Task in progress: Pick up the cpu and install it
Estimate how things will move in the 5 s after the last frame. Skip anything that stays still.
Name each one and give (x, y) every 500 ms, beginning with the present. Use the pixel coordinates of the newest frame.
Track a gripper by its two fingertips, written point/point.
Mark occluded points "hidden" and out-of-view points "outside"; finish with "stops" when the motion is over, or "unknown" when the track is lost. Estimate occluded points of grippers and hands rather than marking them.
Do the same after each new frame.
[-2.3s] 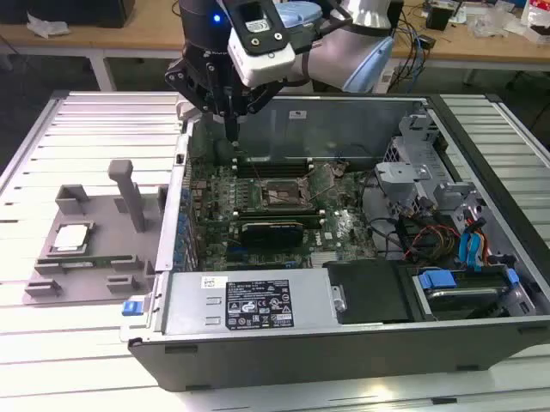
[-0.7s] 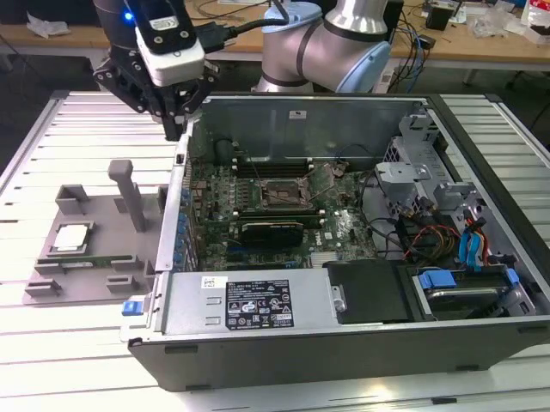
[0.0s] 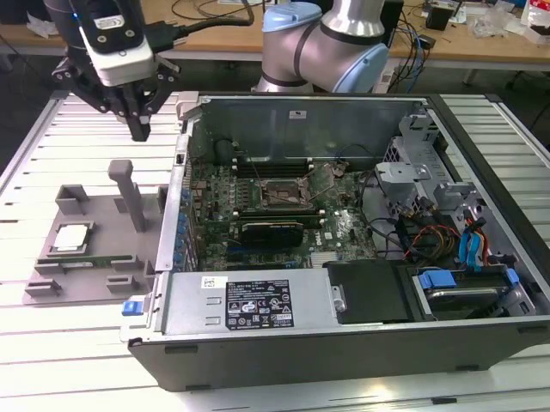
gripper: (150, 142)/(150, 142) (130, 142)/(129, 142) (110, 142)/(110, 142) (101, 143)/(100, 143) (91, 143)/(91, 143) (80, 143)/(79, 143) (65, 143)/(64, 143) (55, 143)/(54, 143) (40, 143)/(39, 143) (27, 144)/(27, 144) (17, 144)/(17, 144)

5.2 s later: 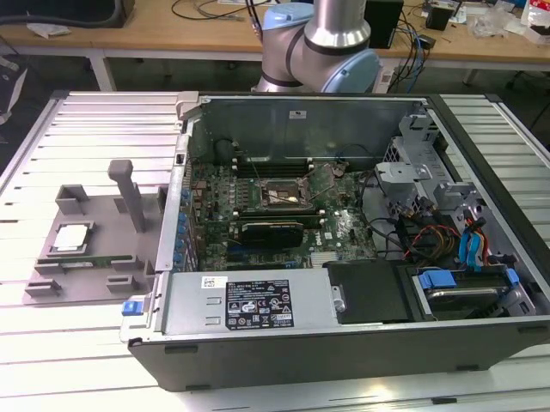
gripper: (14, 144)/(14, 144) outside outside (0, 142)/outside (12, 138)/(12, 138) (18, 135)/(18, 135) (23, 134)/(22, 134) (23, 134)/(23, 134) (24, 134)/(23, 134) (25, 134)/(23, 134) (36, 134)/(13, 134)

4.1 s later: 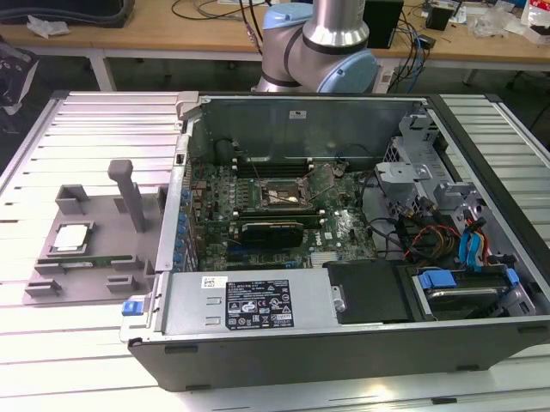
gripper: (24, 134)/(23, 134) (27, 134)/(21, 134) (38, 134)/(10, 133) (42, 134)/(6, 133) (44, 137)/(8, 136) (46, 140)/(10, 139) (48, 143)/(12, 142) (49, 145)/(14, 144) (50, 147)/(15, 146) (51, 149)/(16, 148) (52, 151)/(18, 150)

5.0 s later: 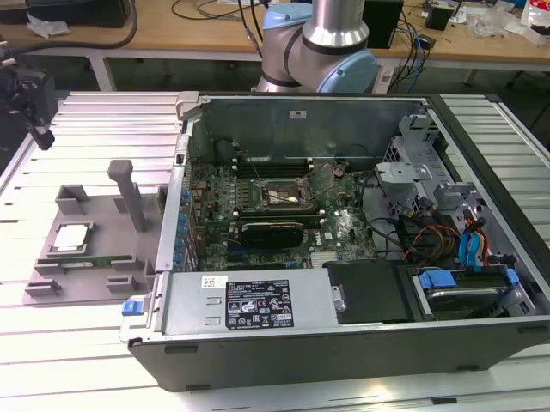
gripper: (52, 151)/(18, 150) (53, 152)/(19, 152) (54, 155)/(20, 154) (55, 156)/(21, 156) (56, 158)/(23, 157) (57, 160)/(24, 159) (59, 162)/(25, 161) (60, 165)/(27, 164) (62, 169)/(30, 168) (64, 172)/(32, 172) (65, 174)/(33, 173)

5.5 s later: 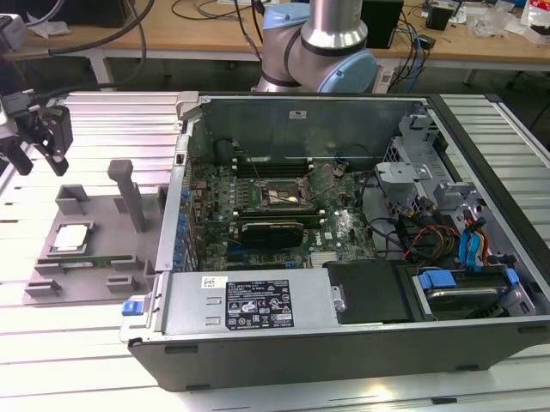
gripper: (66, 176)/(34, 175) (68, 178)/(36, 177) (69, 180)/(37, 179) (69, 181)/(38, 180) (70, 183)/(39, 182) (72, 185)/(41, 184) (73, 187)/(42, 187) (74, 189)/(44, 189) (75, 192)/(45, 191) (77, 195)/(47, 194) (77, 196)/(47, 196)

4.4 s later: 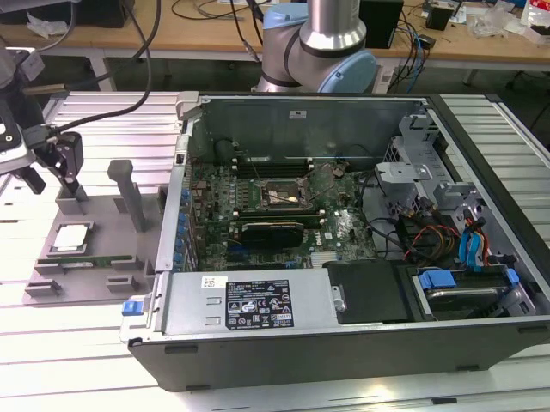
gripper: (77, 194)/(47, 194) (77, 196)/(47, 196) (77, 196)/(47, 196) (78, 198)/(48, 197) (79, 199)/(49, 199) (79, 200)/(49, 200) (79, 201)/(50, 201) (80, 202)/(50, 202) (80, 203)/(51, 203) (81, 205)/(52, 204) (82, 207)/(54, 206)

